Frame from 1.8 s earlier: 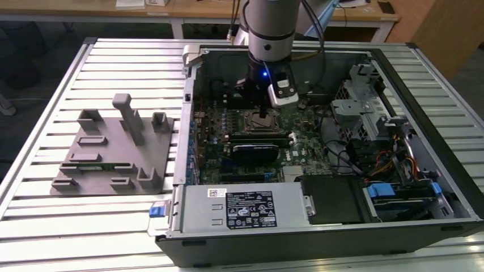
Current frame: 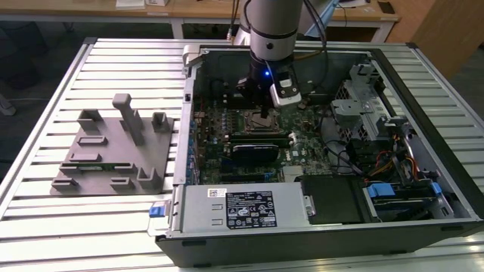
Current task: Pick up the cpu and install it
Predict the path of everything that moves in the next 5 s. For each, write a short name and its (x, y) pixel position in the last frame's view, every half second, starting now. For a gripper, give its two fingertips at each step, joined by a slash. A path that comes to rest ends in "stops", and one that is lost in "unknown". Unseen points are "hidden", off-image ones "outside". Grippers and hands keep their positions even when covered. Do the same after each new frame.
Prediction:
gripper: (264, 119)/(264, 119) (265, 121)/(265, 121) (266, 124)/(266, 124) (266, 126)/(266, 126) (266, 128)/(266, 128) (266, 130)/(266, 130) (261, 131)/(261, 131) (257, 133)/(257, 133) (255, 133)/(255, 133) (253, 133)/(252, 133) (251, 133)/(251, 133)

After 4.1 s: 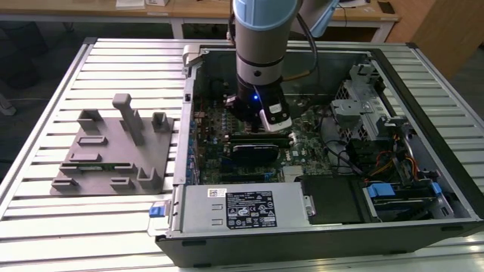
gripper: (255, 133)/(255, 133) (252, 132)/(252, 132) (251, 133)/(251, 133) (249, 134)/(249, 134) (247, 134)/(247, 134) (247, 135)/(246, 135) (246, 134)/(245, 133) (245, 133)/(244, 133) (244, 132)/(244, 132) (244, 132)/(244, 132) (244, 128)/(244, 128)

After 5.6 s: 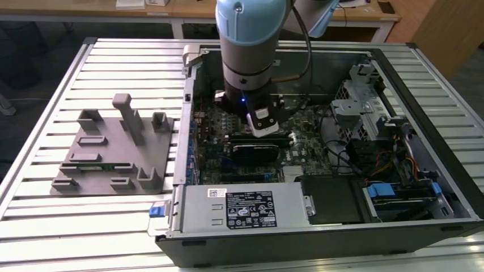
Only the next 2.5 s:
gripper: (245, 124)/(244, 124) (246, 127)/(246, 127) (248, 129)/(248, 129) (250, 127)/(250, 127) (252, 124)/(252, 124) (255, 122)/(255, 122)

